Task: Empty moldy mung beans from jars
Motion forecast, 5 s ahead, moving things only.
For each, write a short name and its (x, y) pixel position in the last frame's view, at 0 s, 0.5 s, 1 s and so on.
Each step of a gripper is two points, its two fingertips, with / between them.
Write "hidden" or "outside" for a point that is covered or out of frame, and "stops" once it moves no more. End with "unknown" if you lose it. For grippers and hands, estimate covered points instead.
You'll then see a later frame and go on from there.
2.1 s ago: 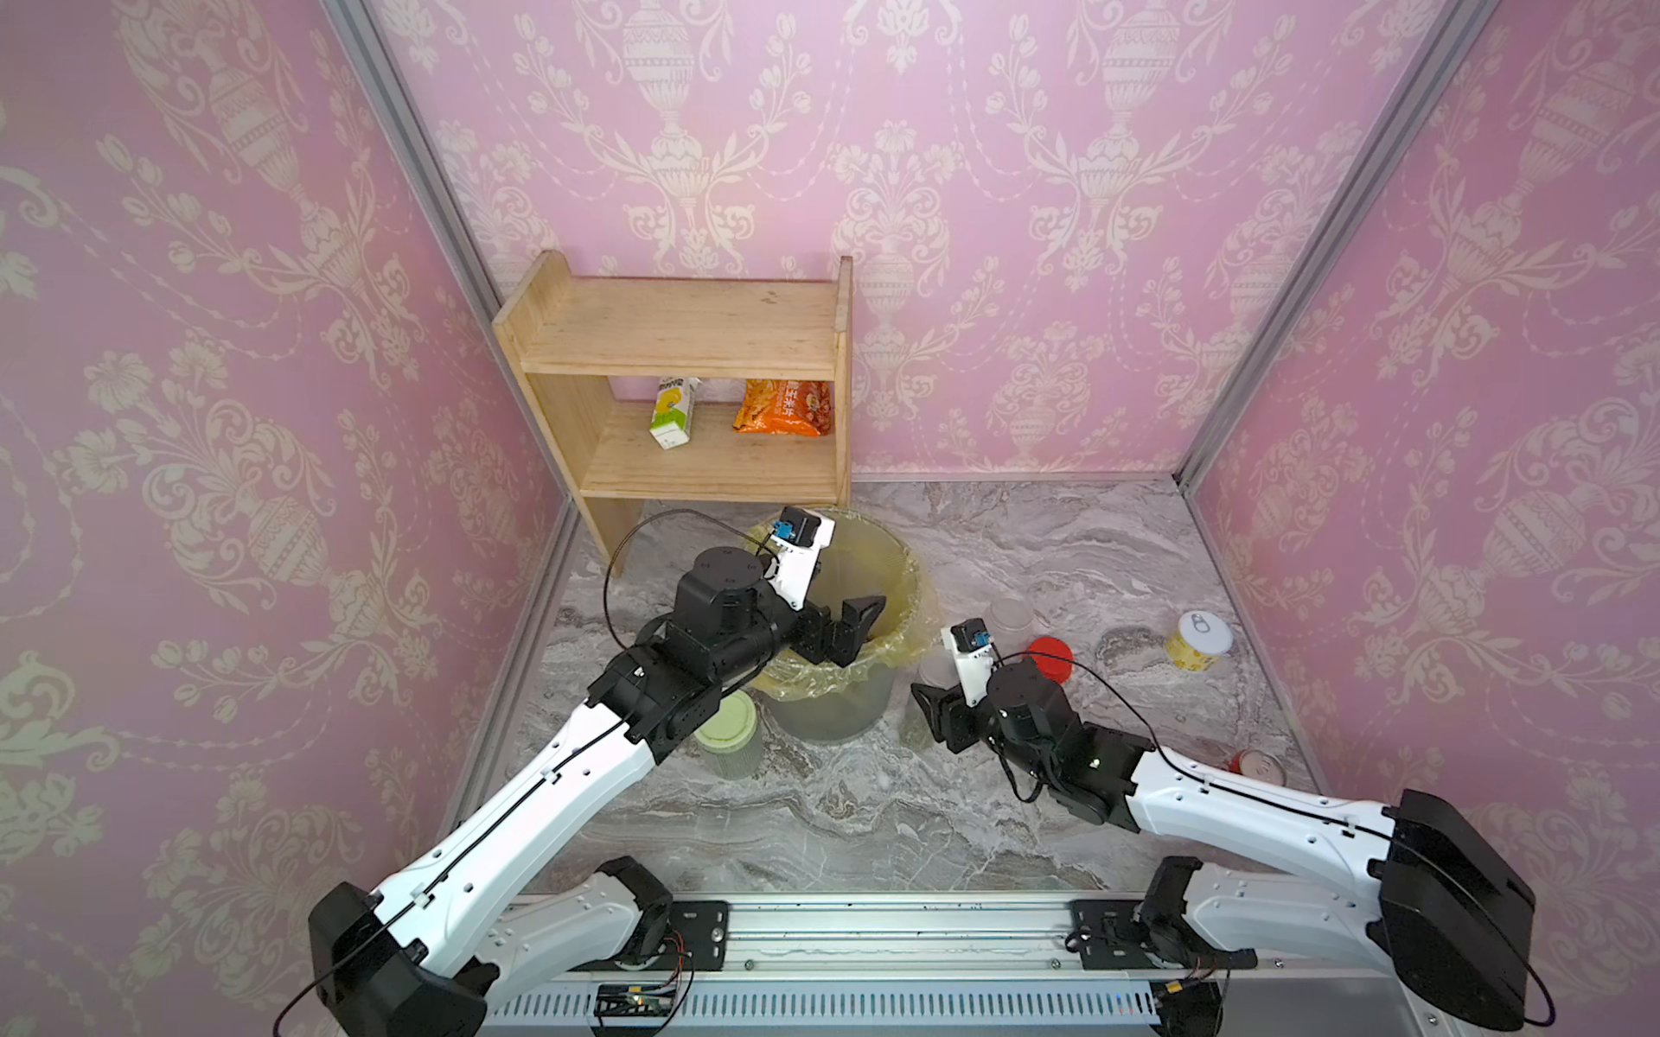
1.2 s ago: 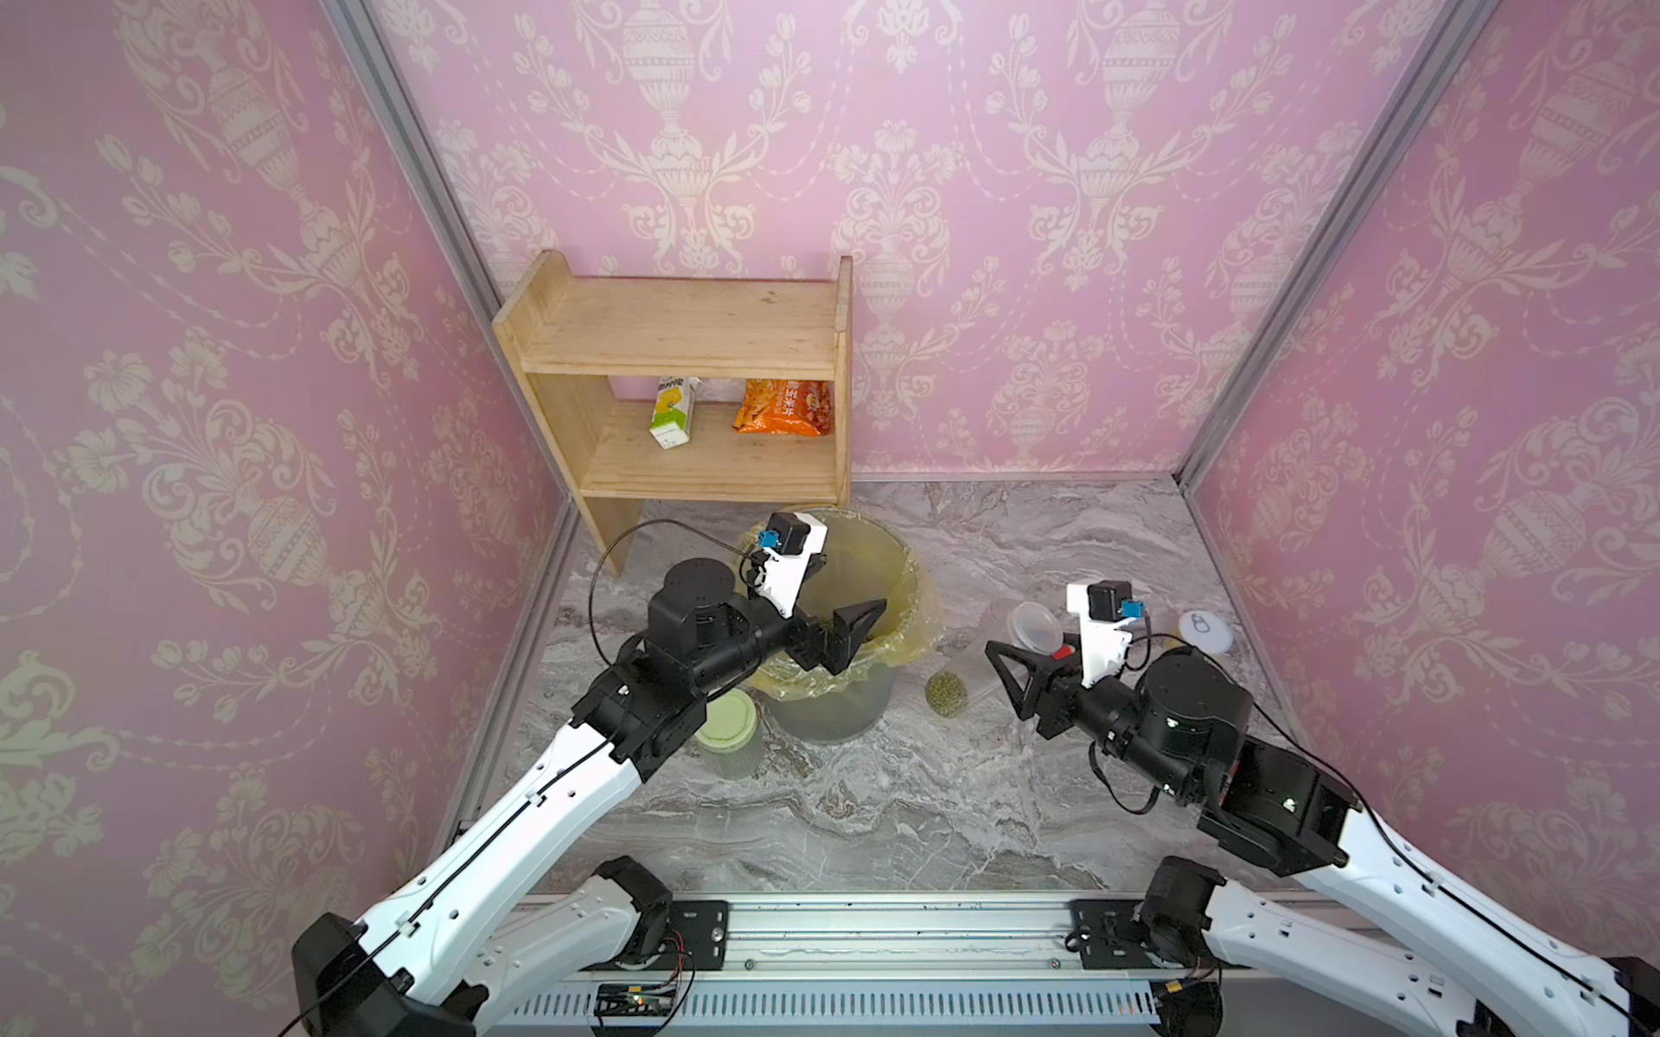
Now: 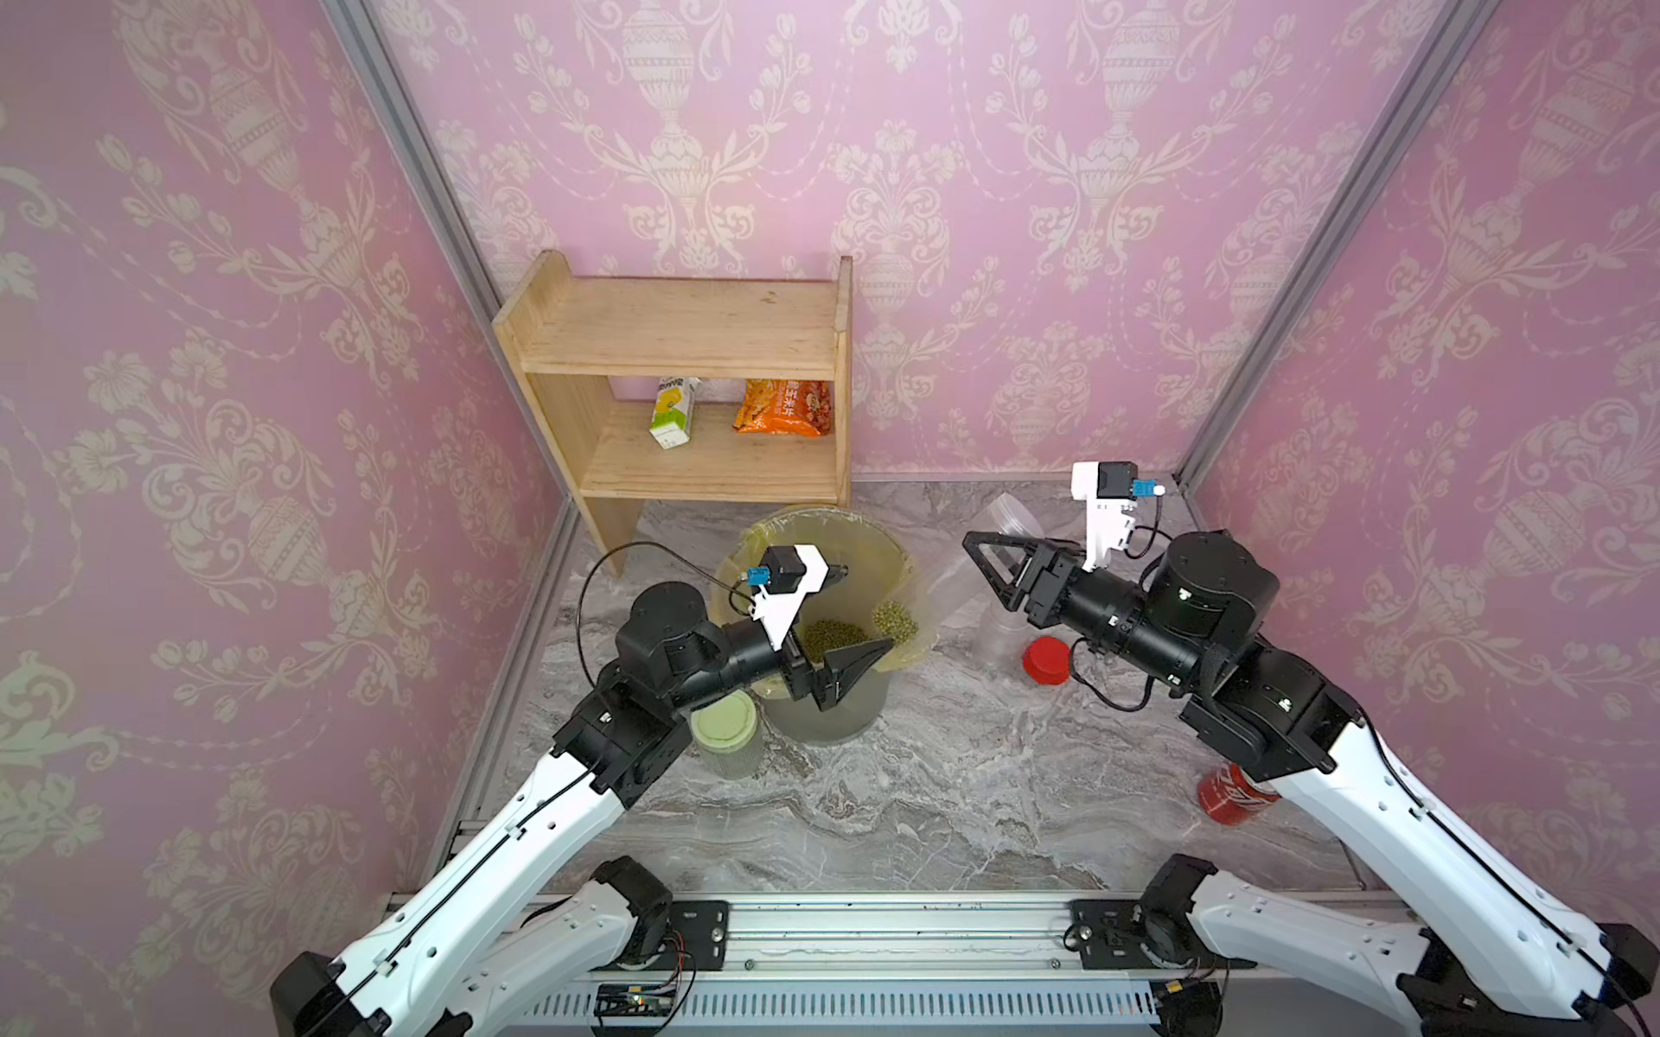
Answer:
tall clear plastic jar: (952, 568) (913, 544) (887, 526) (872, 515) (869, 512) (868, 511) (866, 514) stops
robot's left gripper: (848, 572)/(891, 641) (862, 553)/(900, 613) (842, 520)/(882, 571) (844, 516)/(876, 556) (848, 517)/(875, 552) (851, 519)/(874, 551) (848, 520)/(871, 552) (843, 530)/(867, 561) stops
robot's right gripper: (965, 538)/(988, 539) (938, 509)/(955, 518) (929, 479)/(939, 494) (905, 478)/(912, 497) (902, 475)/(909, 494) (902, 474)/(908, 493) (905, 476)/(917, 504) (933, 475)/(948, 506) (937, 472)/(950, 501) (928, 473)/(936, 496) (926, 464)/(932, 487)

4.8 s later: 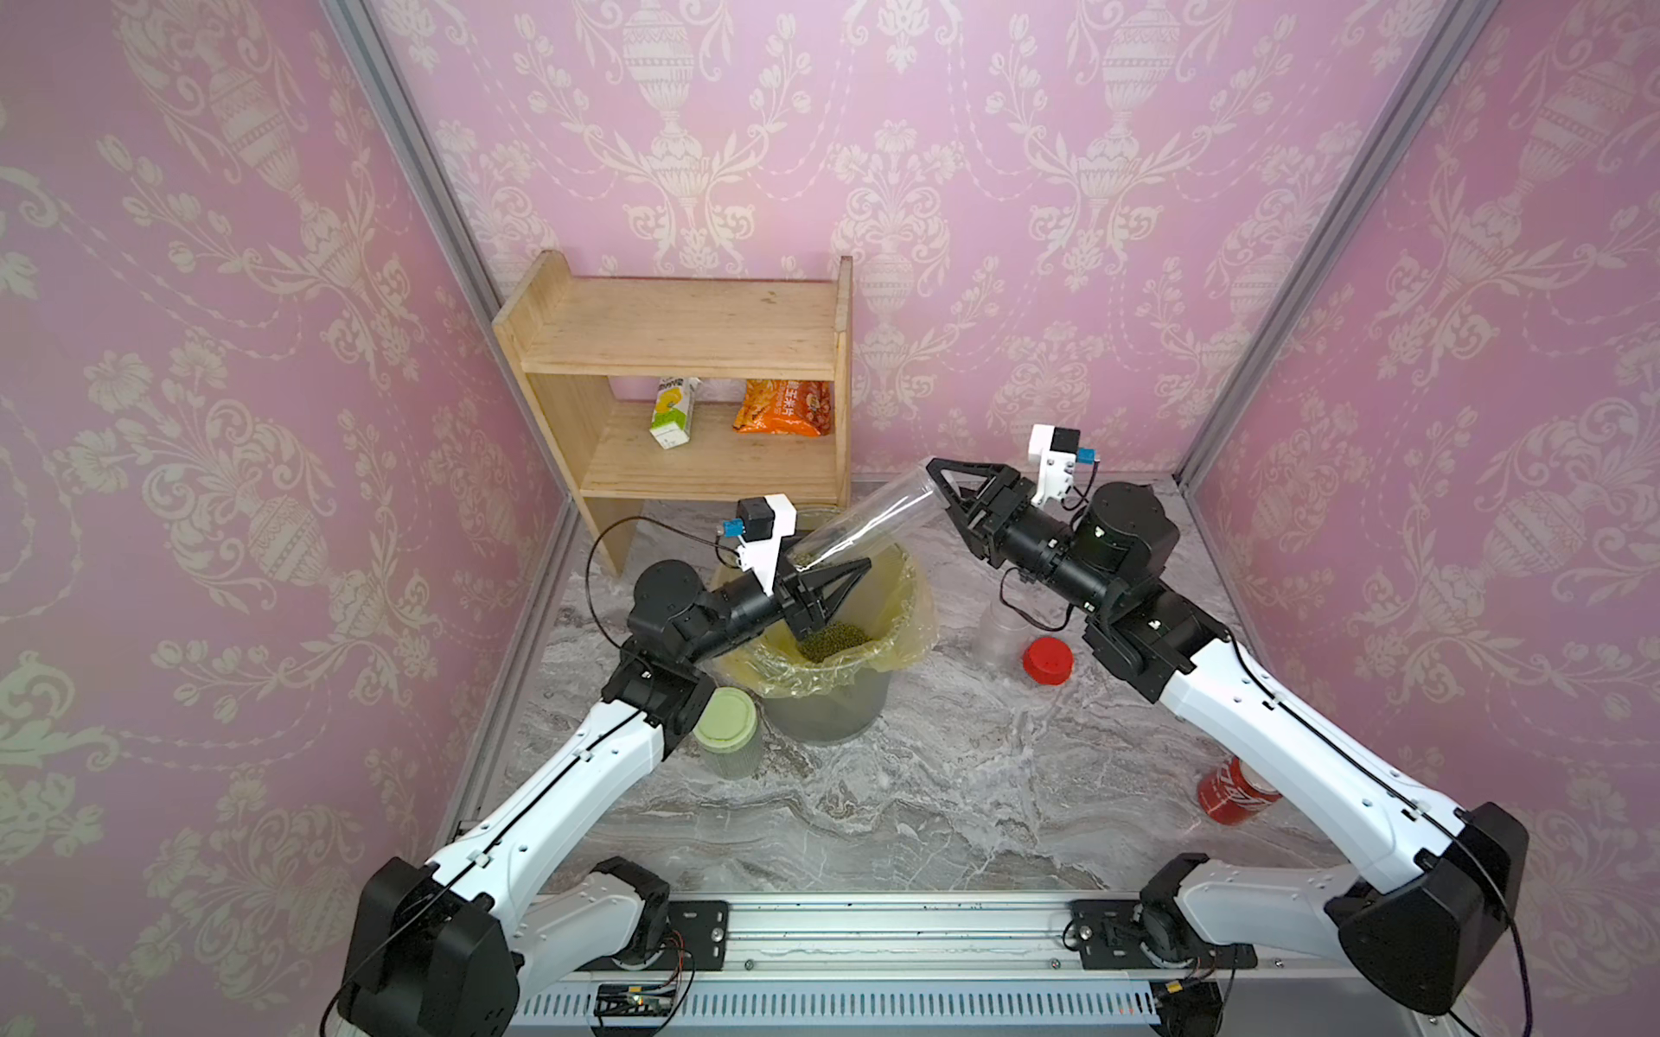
robot's right gripper: (929, 465)/(935, 488) (925, 469)/(932, 490) (933, 466)/(937, 484) (942, 462)/(949, 472) (941, 463)/(955, 479) (961, 446)/(981, 479) (922, 468)/(943, 508) (935, 464)/(948, 507) (921, 468)/(934, 508) (911, 470)/(921, 504) (907, 471)/(914, 495)

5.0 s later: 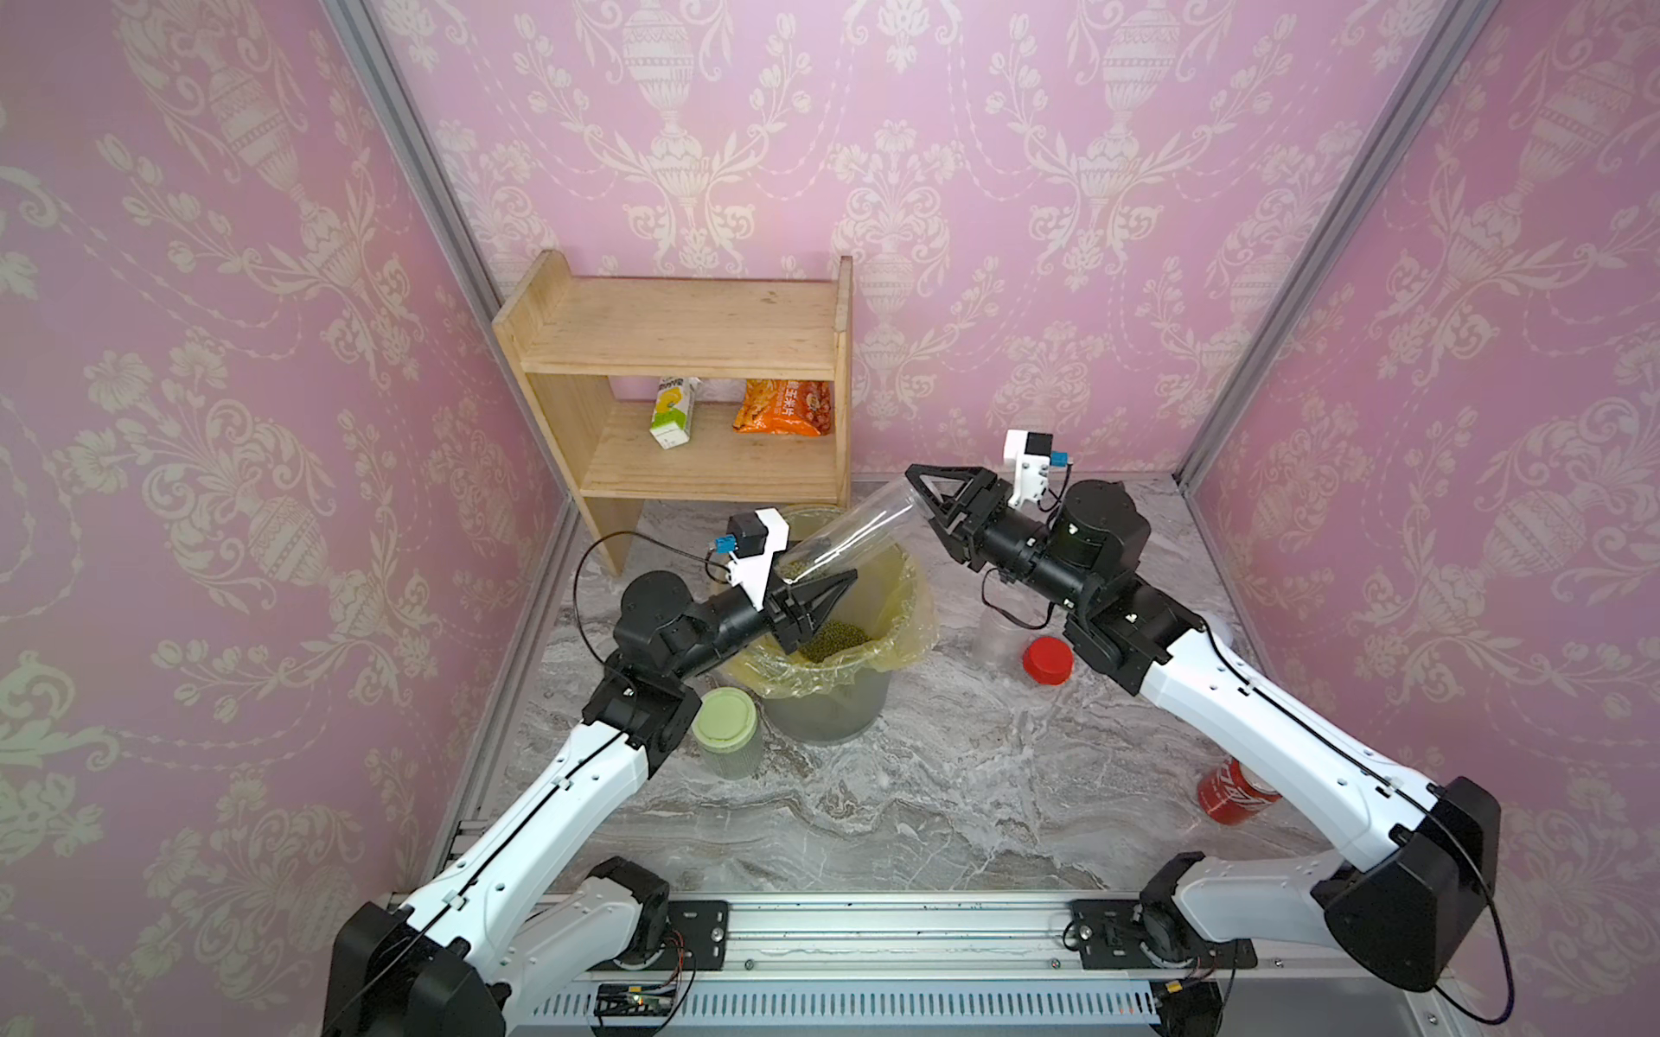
tall clear plastic jar: (853, 534) (853, 526) (853, 524) (852, 520) (845, 510) (834, 501) (842, 516) (849, 531) stops
robot's left gripper: (829, 543)/(854, 572) (837, 540)/(859, 561) (834, 543)/(856, 558) (832, 544)/(852, 557) (832, 538)/(848, 549) (821, 523)/(835, 533) (803, 525)/(824, 544) (817, 540)/(842, 570) stops
robot's right gripper: (907, 471)/(914, 495) (913, 462)/(918, 484) (915, 462)/(917, 481) (920, 465)/(922, 480) (921, 463)/(924, 471) (906, 442)/(918, 447) (916, 445)/(941, 472) (930, 452)/(963, 491) (902, 466)/(935, 509) (898, 469)/(926, 507) (893, 479)/(913, 511)

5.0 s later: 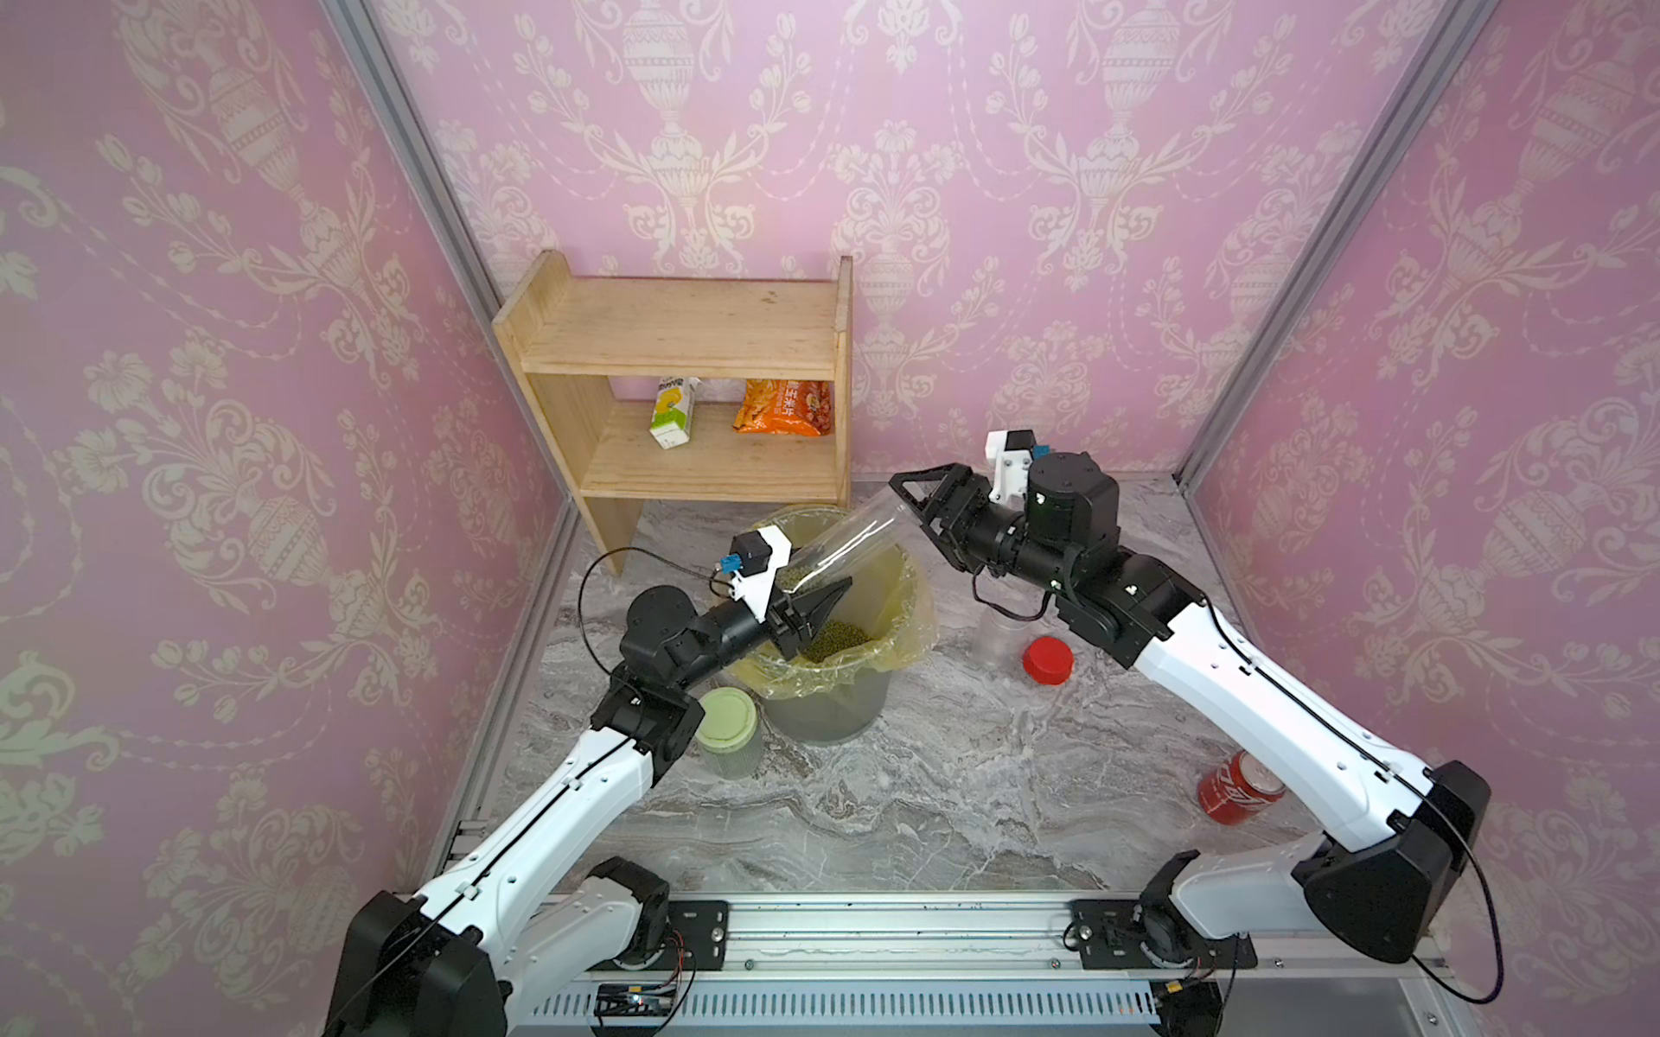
tall clear plastic jar: (843, 542) (842, 541) (839, 536) (837, 528) (830, 514) (807, 480) (807, 489) (821, 507) (832, 523) (843, 539) (843, 542)
robot's left gripper: (824, 550)/(850, 580) (822, 547)/(849, 575) (824, 550)/(849, 569) (828, 553)/(849, 565) (825, 547)/(843, 554) (792, 516)/(811, 520) (788, 512)/(808, 524) (818, 546)/(844, 573) (822, 554)/(848, 584) stops
robot's right gripper: (893, 479)/(913, 511) (891, 478)/(905, 505) (892, 472)/(904, 496) (902, 473)/(910, 493) (904, 465)/(908, 481) (891, 446)/(902, 465) (887, 447)/(906, 478) (893, 454)/(923, 493) (895, 460)/(916, 489) stops

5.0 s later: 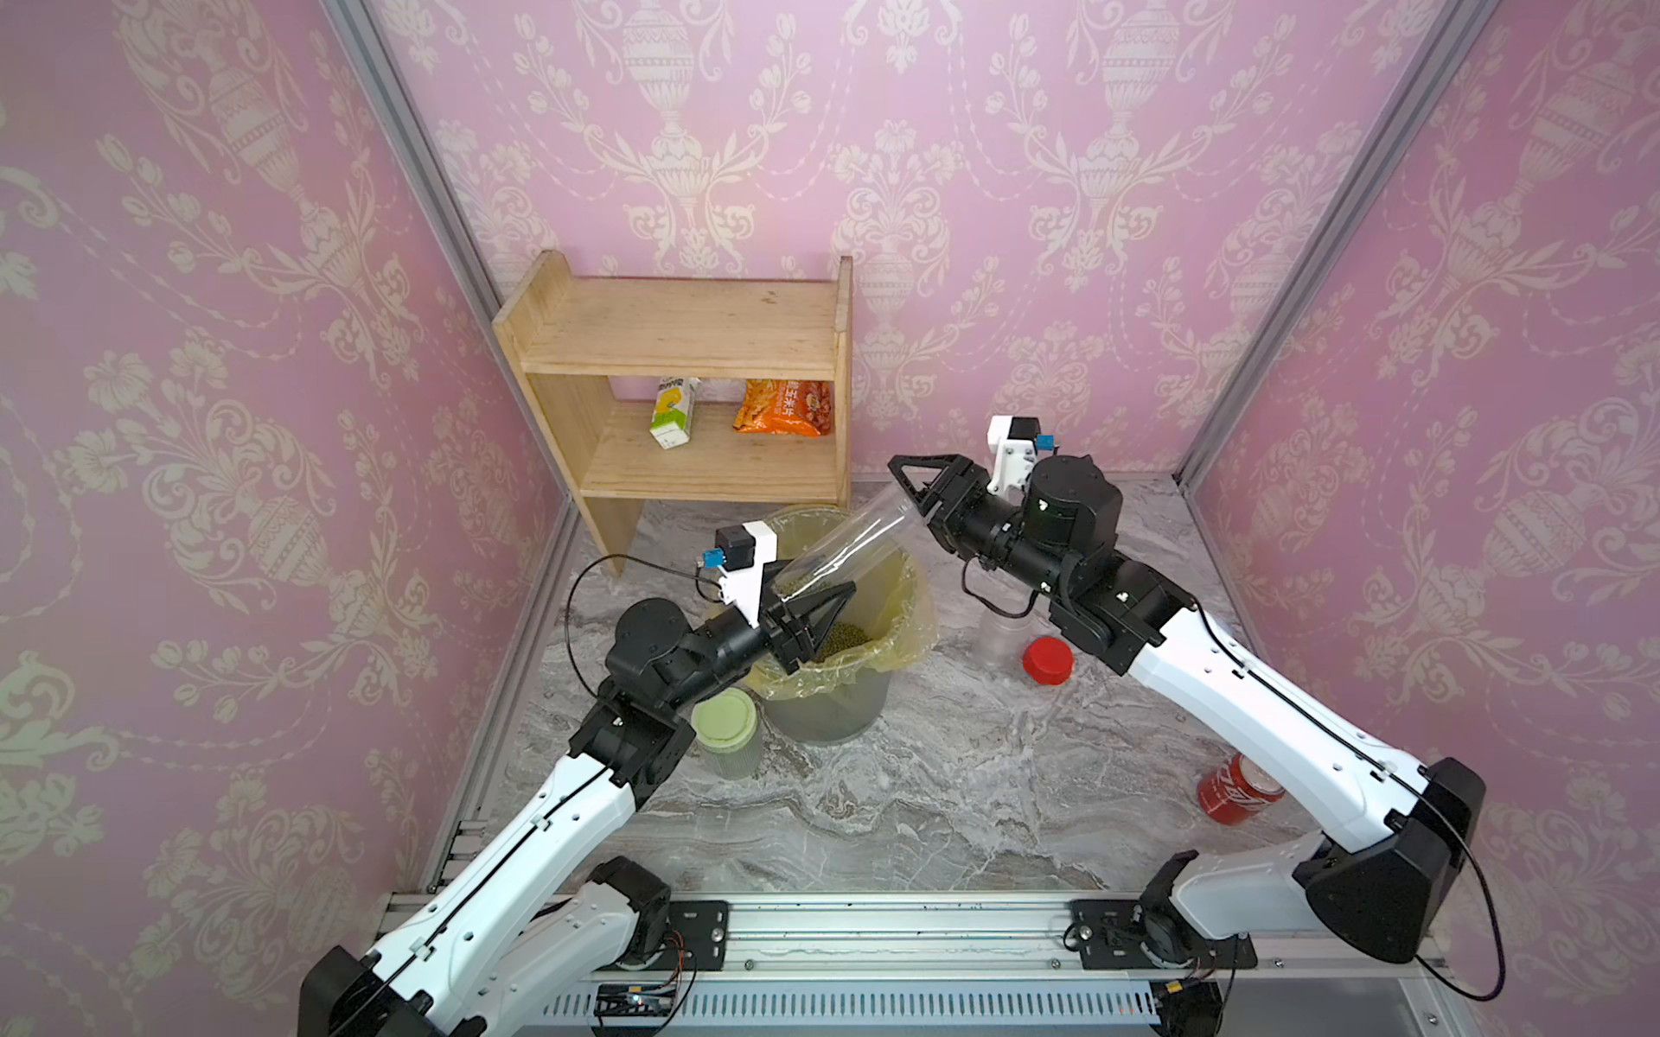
tall clear plastic jar: (843, 542) (838, 539) (835, 534) (812, 512) (788, 489) (806, 503) (835, 525) (850, 536) (855, 549) stops
robot's left gripper: (824, 559)/(851, 583) (822, 562)/(847, 580) (819, 557)/(845, 574) (812, 554)/(838, 569) (768, 524)/(797, 529) (766, 520)/(795, 525) (815, 541)/(840, 561) (821, 553)/(847, 584) stops
robot's right gripper: (893, 462)/(907, 485) (890, 457)/(902, 479) (890, 451)/(900, 472) (880, 451)/(892, 471) (872, 467)/(884, 479) (873, 460)/(888, 475) (923, 468)/(951, 498) (933, 488)/(964, 530) (912, 486)/(942, 531) (907, 496)/(927, 528) (908, 495)/(925, 526)

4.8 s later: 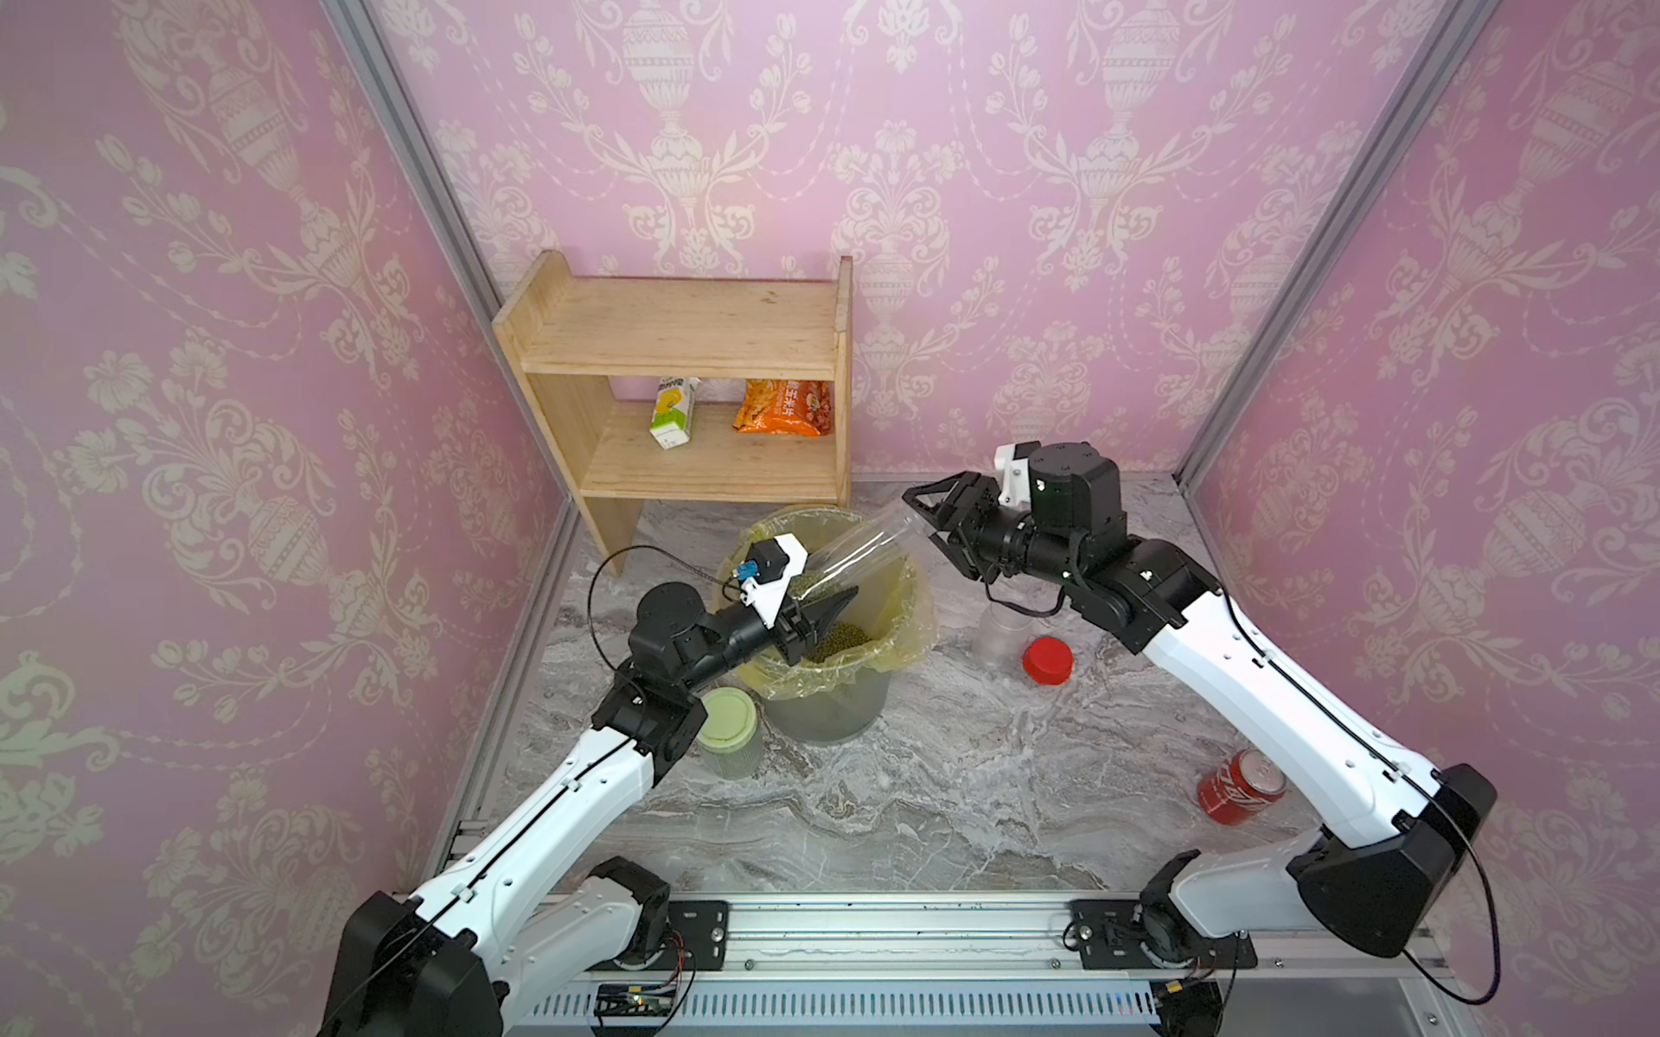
tall clear plastic jar: (853, 552) (847, 549) (841, 545) (837, 537) (828, 539) (829, 539) (830, 539) (832, 539) (833, 545) (818, 562) (788, 573)
robot's left gripper: (830, 556)/(856, 588) (827, 558)/(853, 586) (820, 559)/(847, 583) (818, 556)/(845, 581) (807, 557)/(835, 584) (806, 556)/(835, 582) (808, 556)/(837, 580) (810, 556)/(839, 579) (810, 559)/(839, 582) (794, 581)/(825, 602) (737, 595)/(775, 614)
robot's right gripper: (907, 494)/(925, 526) (905, 490)/(919, 520) (901, 482)/(914, 508) (925, 469)/(939, 492) (1023, 537)/(1052, 555) (1092, 629)/(1130, 650) (1104, 671)/(1140, 695) (1099, 689)/(1134, 714) (1086, 664)/(1142, 710) (1065, 617)/(1128, 655) (1057, 627)/(1124, 658)

